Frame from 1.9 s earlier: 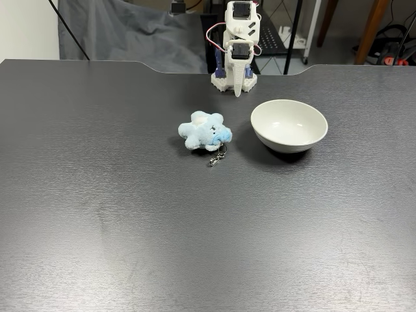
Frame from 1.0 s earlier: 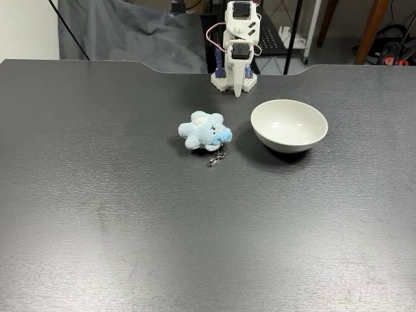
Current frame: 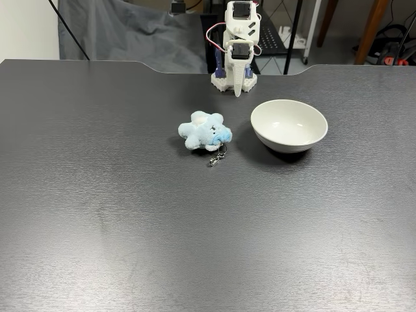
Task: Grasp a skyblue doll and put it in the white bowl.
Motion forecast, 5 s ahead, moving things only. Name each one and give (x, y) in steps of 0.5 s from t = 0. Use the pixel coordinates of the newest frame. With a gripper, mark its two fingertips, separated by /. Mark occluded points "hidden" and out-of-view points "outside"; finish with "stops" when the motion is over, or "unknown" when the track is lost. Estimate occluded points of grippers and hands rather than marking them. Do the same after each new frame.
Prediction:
gripper: (237, 97)/(237, 97) (237, 97)/(237, 97) (237, 97)/(237, 97) (239, 82)/(239, 82) outside outside (185, 25)/(185, 25) (181, 71)/(181, 71) (193, 79)/(193, 79) (191, 81)/(191, 81) (189, 81)/(209, 89)

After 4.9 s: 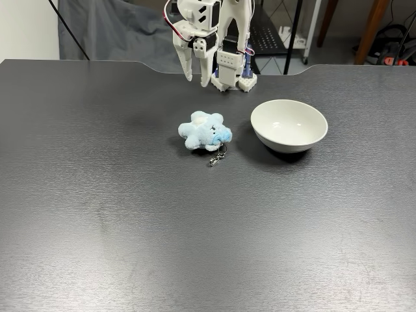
sky-blue plush doll keychain: (205, 131) (205, 131) (205, 131) (205, 131) (205, 131) (210, 133) (212, 134) (208, 133) (192, 127) (195, 66) (242, 35)
gripper: (191, 82)/(203, 87) (185, 79)/(221, 91) (173, 87)/(210, 100) (183, 100)/(218, 113) (181, 119)/(215, 133) (190, 127)/(225, 139) (201, 129)/(236, 143) (202, 133)/(214, 137) (187, 128)/(195, 134) (194, 67)/(199, 69) (235, 35)/(247, 32)

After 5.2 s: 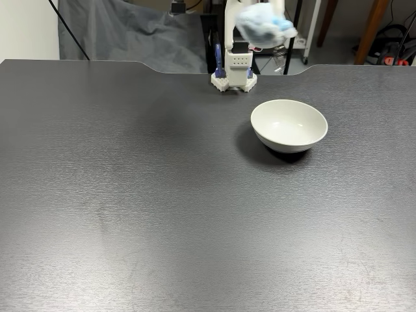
sky-blue plush doll keychain: (265, 26) (304, 34) (305, 55) (300, 80) (291, 99) (293, 111) (285, 126) stops
gripper: (259, 35)/(273, 31) (298, 43)/(313, 38) (299, 62)/(314, 60) (294, 87)/(307, 88) (286, 106)/(299, 108) (284, 107)/(306, 113) (283, 102)/(330, 113) (277, 38)/(321, 0) (253, 2)/outside outside (244, 24)/(244, 24)

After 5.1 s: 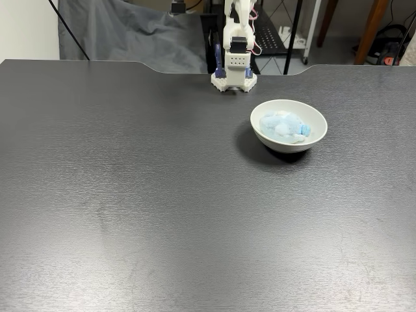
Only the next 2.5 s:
gripper: (243, 33)/(244, 33) (239, 88)/(239, 88) (238, 97)/(238, 97) stops

